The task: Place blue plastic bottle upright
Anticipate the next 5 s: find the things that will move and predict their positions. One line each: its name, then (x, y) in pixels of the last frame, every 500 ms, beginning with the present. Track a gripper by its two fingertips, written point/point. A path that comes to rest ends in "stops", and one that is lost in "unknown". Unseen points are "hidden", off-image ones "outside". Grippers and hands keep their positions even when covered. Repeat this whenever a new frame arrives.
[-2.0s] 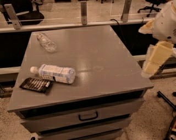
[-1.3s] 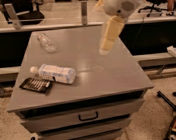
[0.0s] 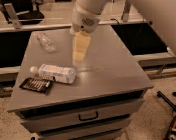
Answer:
blue-labeled plastic bottle with white cap: (54, 74) (54, 74) (54, 74) (54, 74) (54, 74) (54, 74) (54, 74) (54, 74) (53, 71) (53, 67) (55, 64)
robot gripper with yellow fingers: (77, 64)/(71, 32) (61, 76)/(59, 47) (57, 78)/(56, 49) (54, 79)/(55, 51) (47, 83)/(53, 55) (42, 85)/(51, 58) (42, 85)/(51, 58) (45, 85)/(53, 61) (48, 81)/(53, 62) (49, 75)/(53, 62) (50, 72)/(54, 59)

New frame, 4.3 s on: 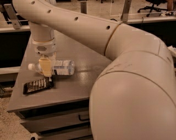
blue-labeled plastic bottle with white cap: (53, 68) (54, 65) (60, 61) (64, 58) (64, 57) (66, 49) (69, 41) (74, 42) (77, 46) (80, 51) (81, 53)
robot gripper with yellow fingers: (49, 77)/(53, 63) (50, 73)/(54, 60) (54, 68)/(58, 55) (59, 64)/(61, 52) (59, 64)/(61, 51) (61, 55)/(62, 42) (63, 48)/(64, 35) (68, 49)/(69, 36) (71, 52)/(73, 40) (74, 56)/(77, 43) (80, 61)/(82, 44)

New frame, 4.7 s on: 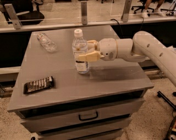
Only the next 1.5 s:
blue-labeled plastic bottle with white cap: (81, 52) (82, 53) (83, 54) (83, 55)
robot gripper with yellow fingers: (76, 58)/(78, 45) (82, 63)/(84, 43) (88, 69)/(89, 41) (92, 72)/(93, 40)

